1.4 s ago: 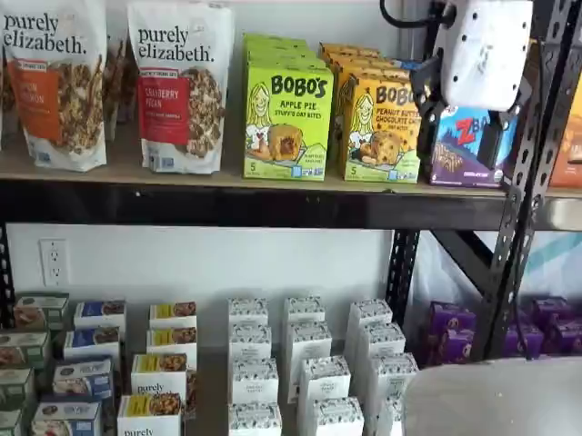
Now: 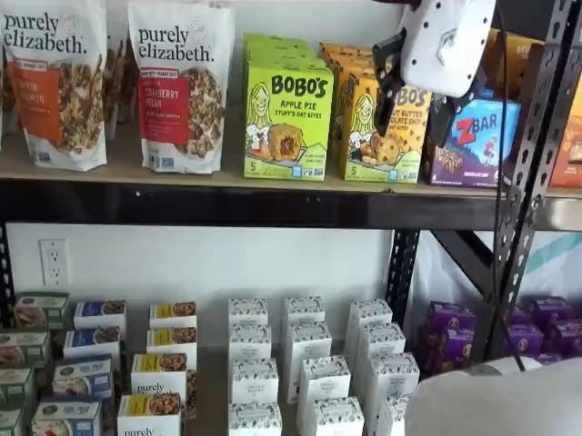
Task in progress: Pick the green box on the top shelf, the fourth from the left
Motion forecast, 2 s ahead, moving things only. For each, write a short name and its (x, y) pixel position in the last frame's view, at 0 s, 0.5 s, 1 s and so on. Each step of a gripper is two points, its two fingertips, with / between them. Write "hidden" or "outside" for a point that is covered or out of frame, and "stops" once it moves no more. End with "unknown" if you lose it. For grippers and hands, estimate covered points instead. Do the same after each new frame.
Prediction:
white robot gripper with black fingers: (381, 135)/(439, 147) (366, 124)/(424, 134) (357, 124)/(414, 134) (346, 118)/(401, 125) (335, 111)/(389, 116)

